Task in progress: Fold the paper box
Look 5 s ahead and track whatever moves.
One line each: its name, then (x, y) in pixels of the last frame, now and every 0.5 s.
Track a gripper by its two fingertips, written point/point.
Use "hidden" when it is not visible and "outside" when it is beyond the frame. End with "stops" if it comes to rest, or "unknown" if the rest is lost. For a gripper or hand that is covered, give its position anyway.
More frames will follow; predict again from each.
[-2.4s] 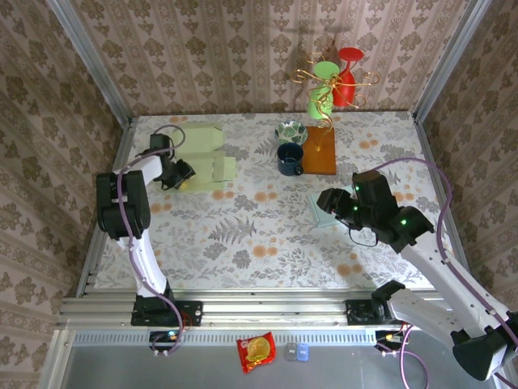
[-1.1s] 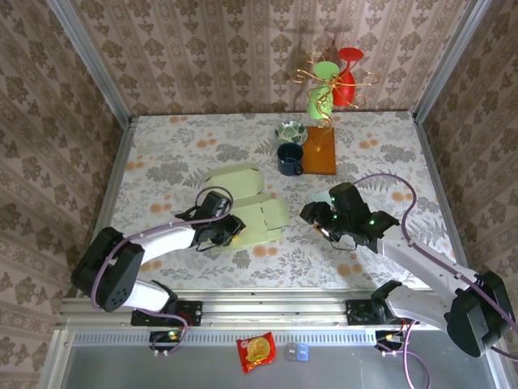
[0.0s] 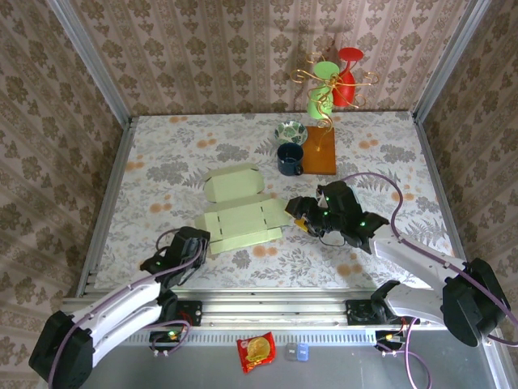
light green paper box: (240, 210) (241, 205) (242, 199) (241, 194) (242, 191) (242, 191) (241, 190) (244, 185) (248, 193) (254, 209) (256, 213)
robot's left gripper: (204, 245)/(206, 235) (209, 240)/(210, 233) (210, 227)/(210, 227) (211, 215)/(211, 215) (212, 214)/(212, 213) (213, 212)/(213, 212) (213, 213)/(213, 212) (191, 207)/(194, 194) (168, 200)/(176, 189) (180, 200)/(189, 191) (207, 192)/(216, 183)
robot's right gripper: (285, 210)/(295, 221) (285, 210)/(295, 221) (285, 210)/(295, 221) (260, 216)/(269, 227) (255, 215)/(260, 227) (253, 212)/(255, 219) (254, 212)/(255, 214) (250, 194)/(250, 195) (252, 169)/(252, 169) (251, 175)/(252, 175) (254, 187)/(254, 188)

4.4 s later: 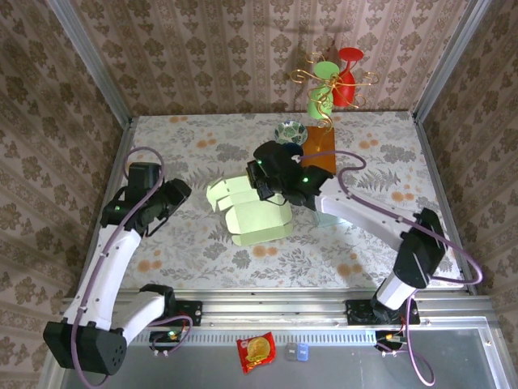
robot's left gripper: (177, 200)/(186, 190) (202, 192)/(211, 183) (223, 191)/(231, 183) (222, 197)/(231, 189) (228, 199)/(235, 192) (207, 192)/(215, 183) (190, 212)/(197, 205) (196, 201)/(201, 197) (211, 202)/(217, 201) (222, 205)/(229, 206) (226, 207)/(235, 209)
robot's right gripper: (250, 172)/(250, 173) (254, 187)/(255, 188) (253, 188)/(254, 188) (254, 189)/(254, 189) (254, 188)/(254, 189) (258, 192)/(258, 193) (259, 189)/(259, 190) (258, 184)/(258, 185) stops

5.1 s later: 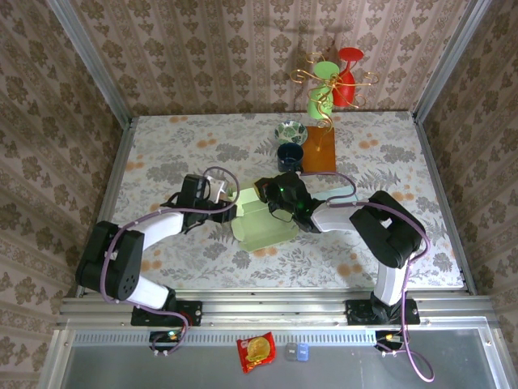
light green paper box: (261, 214) (260, 216) (259, 217) (259, 218) (257, 219) (260, 205) (263, 191) (266, 185) (266, 186) stops
robot's left gripper: (227, 207)/(236, 209) (231, 208)/(237, 210) (232, 209)/(237, 210) (233, 207)/(234, 207) (230, 207)/(231, 207) (229, 191)/(230, 191) (239, 183)/(239, 183) (245, 187)/(245, 187) stops
robot's right gripper: (255, 184)/(255, 185) (253, 185)/(253, 186) (251, 186)/(251, 187) (252, 186)/(252, 187) (251, 187)/(254, 196) (270, 149)/(280, 161) (313, 150)/(321, 156) (305, 156)/(312, 161) (291, 156)/(298, 159) (284, 158)/(293, 159) (280, 165)/(290, 163)

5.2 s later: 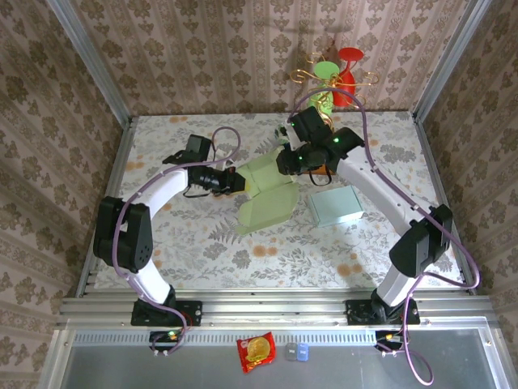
light green paper box: (267, 190) (272, 192) (277, 193) (278, 194) (281, 194) (278, 199) (276, 203) (273, 211) (268, 222) stops
robot's left gripper: (249, 189)/(249, 189) (250, 188)/(250, 188) (252, 189)/(253, 189) (253, 188)/(253, 188) (256, 190)/(256, 190) (254, 192)/(254, 192) (253, 193)/(253, 193) (250, 203)/(252, 203) (249, 211)/(253, 210) (250, 214)/(254, 213) (247, 216)/(253, 214)
robot's right gripper: (282, 166)/(290, 163) (293, 162)/(293, 162) (297, 163)/(299, 161) (298, 162)/(304, 159) (300, 159)/(301, 159) (297, 167)/(305, 163) (300, 170)/(302, 169) (294, 183)/(296, 182) (292, 192)/(293, 192) stops

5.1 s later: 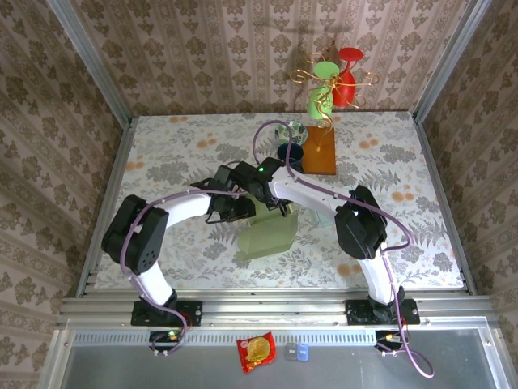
light green paper box: (267, 225) (266, 225) (264, 225) (263, 226) (268, 222) (265, 215) (264, 217) (265, 217) (265, 217) (262, 209) (260, 205)
robot's left gripper: (244, 215)/(252, 213) (239, 208)/(247, 205) (242, 206)/(247, 206) (233, 201)/(247, 198) (215, 190)/(227, 186) (210, 218)/(216, 215) (235, 221)/(241, 218) (236, 220)/(241, 218) (236, 220)/(241, 218) (233, 219)/(239, 216) (224, 216)/(230, 212)
robot's right gripper: (289, 195)/(291, 195) (289, 196)/(290, 195) (287, 198)/(289, 197) (287, 202)/(288, 202) (301, 221)/(303, 222) (293, 234)/(294, 235) (281, 233)/(286, 241) (280, 199)/(290, 203) (283, 215)/(294, 214) (283, 216)/(286, 216) (280, 219)/(283, 221)

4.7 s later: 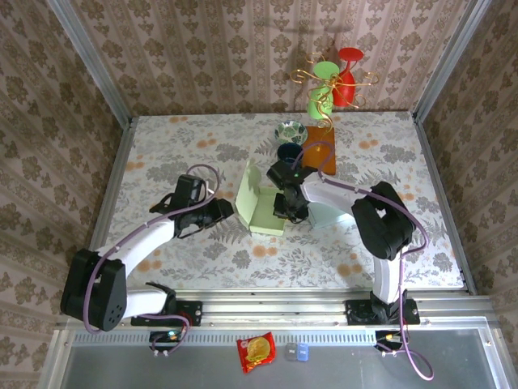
light green paper box: (261, 203) (260, 206) (259, 204) (259, 203) (258, 203) (257, 207) stops
robot's left gripper: (227, 215)/(233, 211) (223, 217)/(229, 213) (216, 216)/(227, 212) (220, 216)/(232, 213) (227, 213)/(231, 213) (229, 209)/(229, 209) (226, 205)/(226, 205) (224, 206)/(224, 206) (225, 205)/(225, 205) (226, 203)/(226, 203) (228, 199)/(228, 199)
robot's right gripper: (285, 217)/(287, 218) (276, 224)/(280, 227) (279, 205)/(287, 208) (286, 185)/(296, 188) (287, 188)/(296, 190) (286, 188)/(294, 190) (291, 180)/(301, 178) (288, 194)/(300, 188) (283, 197)/(293, 190) (283, 195)/(289, 191) (283, 191)/(284, 190)

